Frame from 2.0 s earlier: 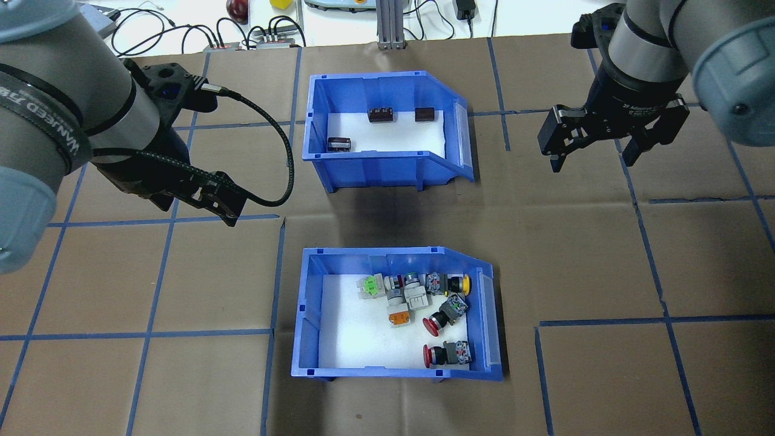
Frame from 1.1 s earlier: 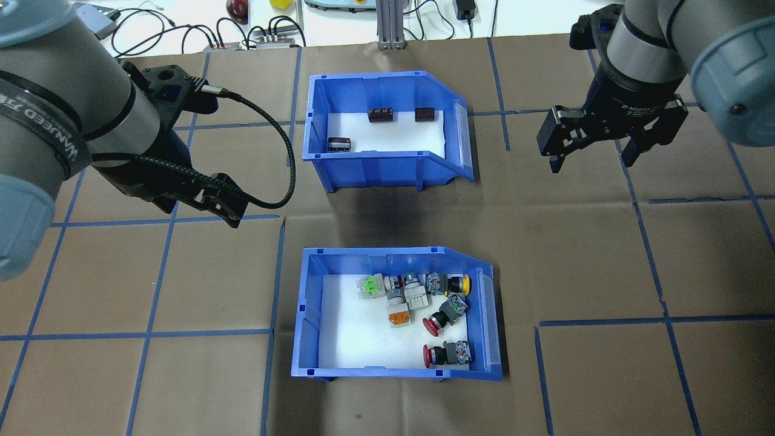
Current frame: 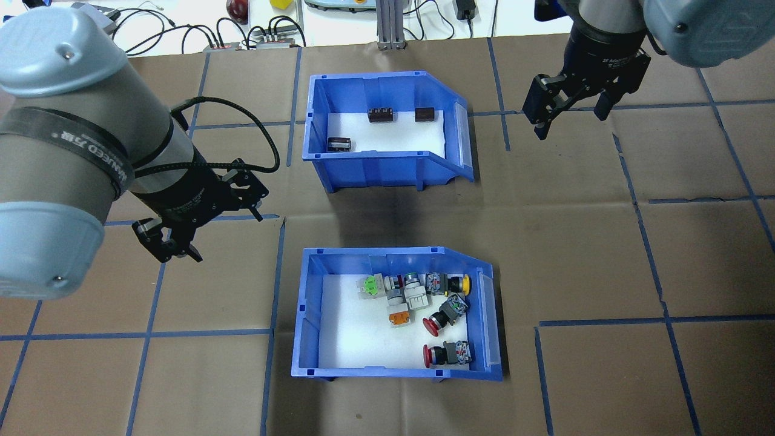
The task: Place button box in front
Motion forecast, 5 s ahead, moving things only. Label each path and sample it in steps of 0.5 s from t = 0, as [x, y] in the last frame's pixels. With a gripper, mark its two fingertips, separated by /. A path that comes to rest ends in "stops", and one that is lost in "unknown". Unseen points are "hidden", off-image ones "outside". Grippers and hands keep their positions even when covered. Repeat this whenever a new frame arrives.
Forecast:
blue bin with push buttons: [397, 314] [397, 314] [397, 314] [397, 314] [397, 314] [397, 314] [398, 309] [398, 301] [390, 259] [384, 186] [395, 138]
blue bin with black capacitors: [387, 131] [387, 131] [387, 131] [387, 131] [387, 131] [387, 131] [398, 120] [415, 102] [473, 74] [561, 68] [619, 94]
robot's left gripper: [200, 252]/[256, 217] [270, 317]/[305, 265] [323, 374]/[342, 316] [346, 385]/[358, 326] [365, 390]/[375, 337] [383, 374]/[383, 373] [384, 373]/[384, 373] [384, 364]/[384, 364] [373, 323]/[373, 323] [358, 237]/[358, 237] [379, 176]/[379, 176]
robot's right gripper: [542, 136]/[598, 119] [506, 138]/[541, 105] [444, 147]/[456, 104] [390, 161]/[391, 119] [369, 185]/[368, 146] [367, 178]/[367, 169] [370, 169]/[370, 167] [385, 145]/[385, 143] [449, 112]/[449, 110] [537, 102]/[537, 100] [610, 128]/[610, 126]

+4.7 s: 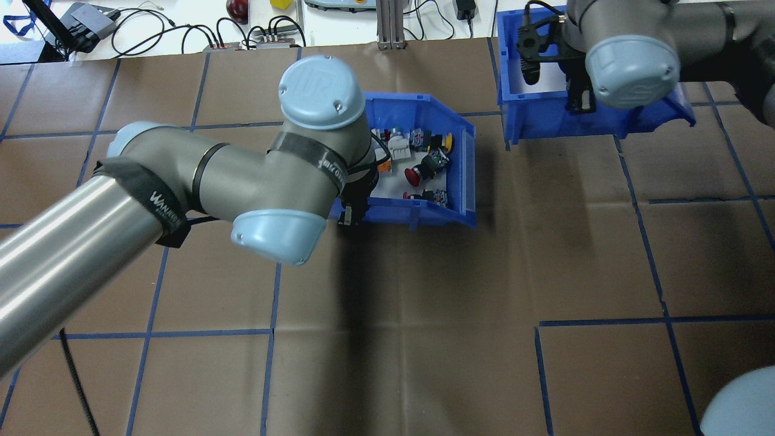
blue bin with push buttons: [389, 159] [401, 121] [405, 115] [408, 112] [408, 125] stops
blue bin with black capacitors: [593, 73] [642, 112] [638, 139] [630, 165] [630, 170] [626, 186] [611, 216] [583, 231] [521, 249] [466, 257] [452, 260]
robot's left gripper: [366, 205]/[366, 205] [388, 162]/[388, 162] [399, 153]/[399, 153] [399, 157]/[400, 148] [400, 164]/[402, 148] [390, 161]/[395, 136] [295, 184]/[328, 142] [152, 226]/[225, 199] [154, 248]/[221, 245] [162, 273]/[229, 272] [158, 243]/[225, 243]
robot's right gripper: [576, 111]/[576, 109] [629, 149]/[628, 147] [631, 199]/[631, 197] [625, 209]/[625, 206] [627, 214]/[626, 211] [624, 232]/[623, 229] [610, 266]/[609, 263] [559, 291]/[559, 287] [488, 309]/[488, 305] [447, 312]/[446, 307] [435, 319]/[434, 302]

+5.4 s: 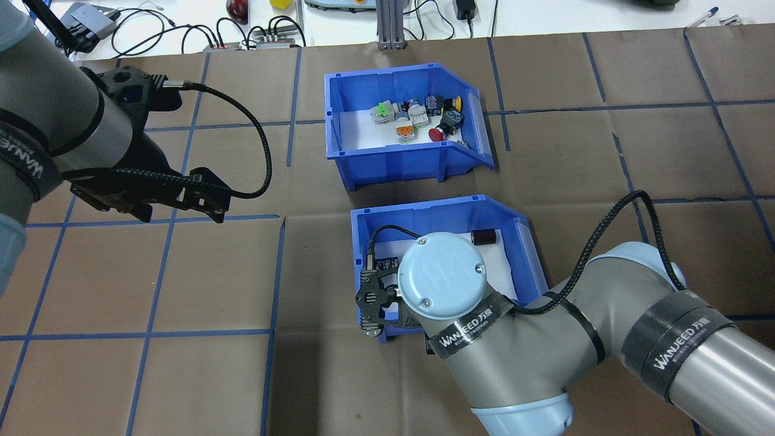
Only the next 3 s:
robot's left gripper: [152, 214]/[219, 215] [158, 188]/[223, 189] [161, 184]/[224, 186] [163, 188]/[226, 189] [164, 189]/[227, 191] [164, 190]/[227, 191] [166, 182]/[228, 183]
robot's right gripper: [432, 338]/[429, 282] [433, 327]/[431, 269] [465, 290]/[470, 232] [516, 226]/[546, 179] [548, 190]/[603, 169] [551, 158]/[616, 156] [556, 150]/[622, 149]

